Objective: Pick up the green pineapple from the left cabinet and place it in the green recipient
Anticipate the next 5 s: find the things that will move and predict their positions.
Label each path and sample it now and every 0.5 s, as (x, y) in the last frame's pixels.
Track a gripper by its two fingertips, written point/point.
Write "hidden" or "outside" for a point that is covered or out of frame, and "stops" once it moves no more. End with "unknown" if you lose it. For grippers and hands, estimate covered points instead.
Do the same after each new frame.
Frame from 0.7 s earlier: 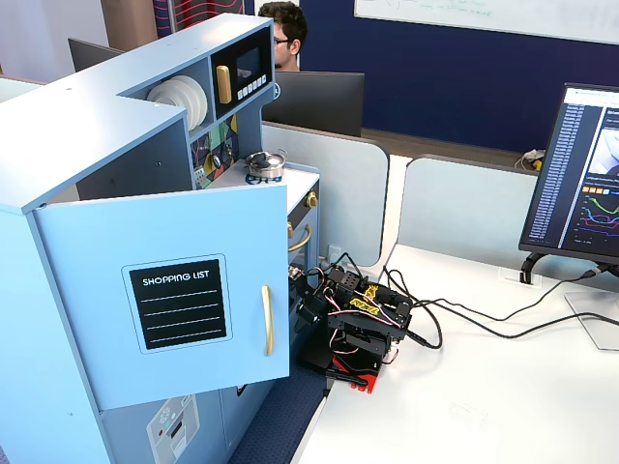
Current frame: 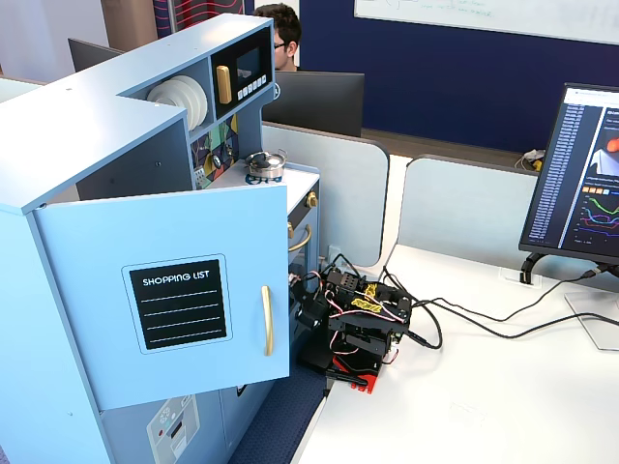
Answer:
black robot gripper: (265, 317)/(262, 323) (252, 296)/(246, 310) (241, 286)/(233, 305) (229, 284)/(220, 305) (215, 285)/(208, 304) (203, 288)/(197, 302) (197, 286)/(192, 299) (194, 284)/(189, 297) (200, 272)/(195, 284) (222, 245)/(216, 257) (237, 227)/(231, 239)

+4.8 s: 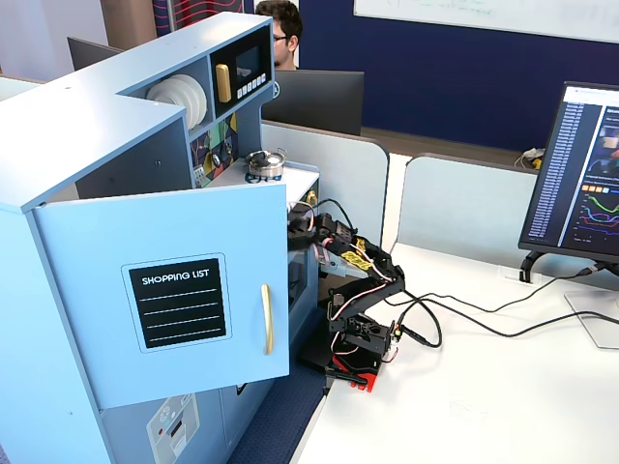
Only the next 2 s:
black robot gripper: (235, 229)/(229, 241) (241, 225)/(234, 236) (246, 221)/(240, 232) (256, 242)/(250, 251) (271, 302)/(268, 307)

